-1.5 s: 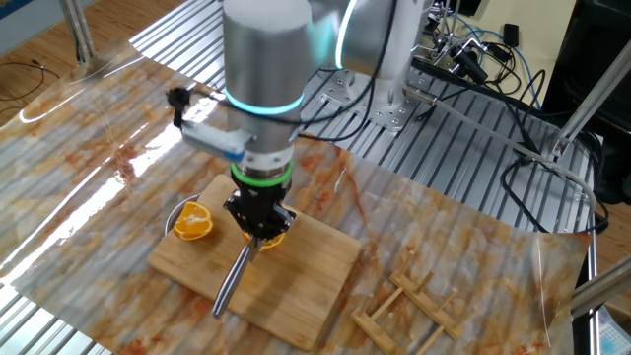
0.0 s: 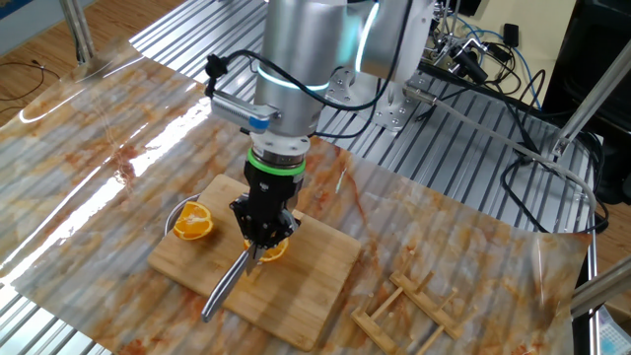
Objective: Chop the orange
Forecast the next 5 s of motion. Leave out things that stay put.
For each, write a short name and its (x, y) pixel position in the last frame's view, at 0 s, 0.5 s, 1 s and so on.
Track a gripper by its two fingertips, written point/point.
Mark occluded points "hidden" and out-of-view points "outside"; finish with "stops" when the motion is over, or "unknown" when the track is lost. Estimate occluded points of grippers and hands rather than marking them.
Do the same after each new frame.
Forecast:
steel knife: (246, 256) (249, 253) (251, 250) (253, 249) (253, 259) (254, 264) stops
orange half: (267, 247) (269, 247) (270, 248) (271, 249) (273, 249) (277, 249) stops
gripper: (258, 256)/(257, 255) (261, 256)/(260, 255) (257, 255)/(257, 255) (261, 254)/(261, 253) (264, 260)/(264, 260) (265, 263)/(264, 263) stops

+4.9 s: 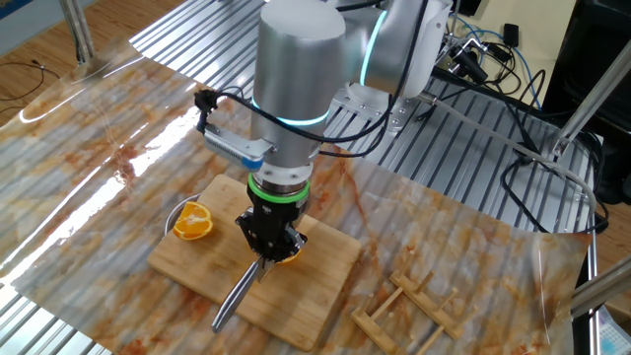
steel knife: (258, 265) (260, 263) (263, 262) (264, 262) (263, 265) (263, 267) (263, 269) (266, 275) (275, 260) (275, 263) (267, 272)
orange half: (281, 248) (283, 248) (286, 247) (287, 247) (286, 249) (286, 250) (287, 253) (290, 258) (298, 247) (299, 248) (293, 256)
gripper: (267, 265)/(266, 265) (267, 265)/(267, 264) (272, 260)/(272, 259) (277, 263)/(276, 263) (276, 261)/(275, 261) (277, 264)/(277, 263) (268, 276)/(267, 276) (271, 276)/(271, 275) (280, 265)/(280, 264) (280, 267)/(279, 266) (273, 275)/(272, 275)

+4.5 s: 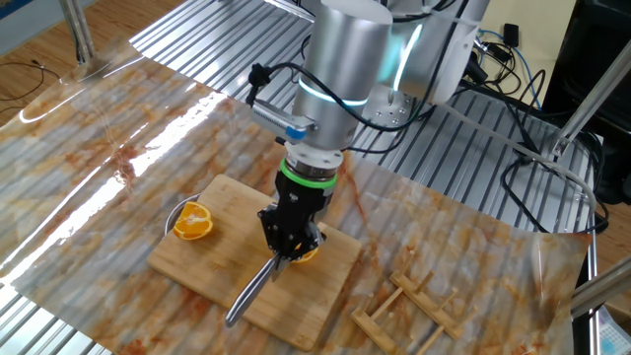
steel knife: (275, 263) (267, 272) (276, 265) (277, 269) (269, 277) (267, 291) (271, 295) (274, 293) (275, 291) stops
orange half: (299, 248) (293, 256) (300, 250) (301, 253) (294, 260) (296, 268) (301, 269) (304, 267) (304, 265) stops
gripper: (280, 267)/(279, 266) (273, 275)/(272, 275) (281, 269)/(280, 269) (284, 268)/(284, 268) (273, 282)/(272, 281) (275, 295)/(274, 295) stops

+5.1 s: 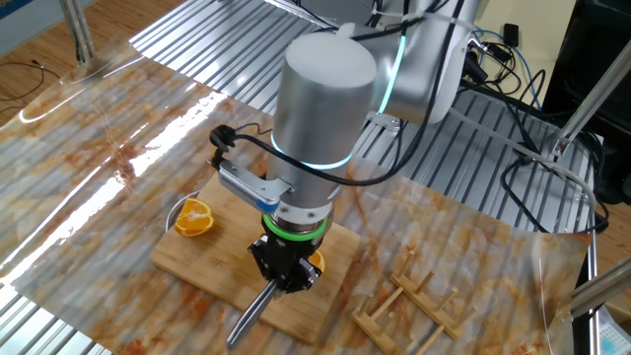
steel knife: (274, 286) (277, 283) (280, 278) (283, 274) (286, 271) (284, 273) (288, 264) stops
gripper: (279, 293)/(278, 293) (283, 289)/(282, 289) (285, 283)/(285, 283) (290, 280)/(290, 280) (289, 281)/(289, 281) (290, 284)/(289, 283) (292, 273)/(292, 273) (290, 273)/(290, 273) (290, 270)/(289, 270) (292, 271)/(292, 271) (295, 275)/(294, 275)

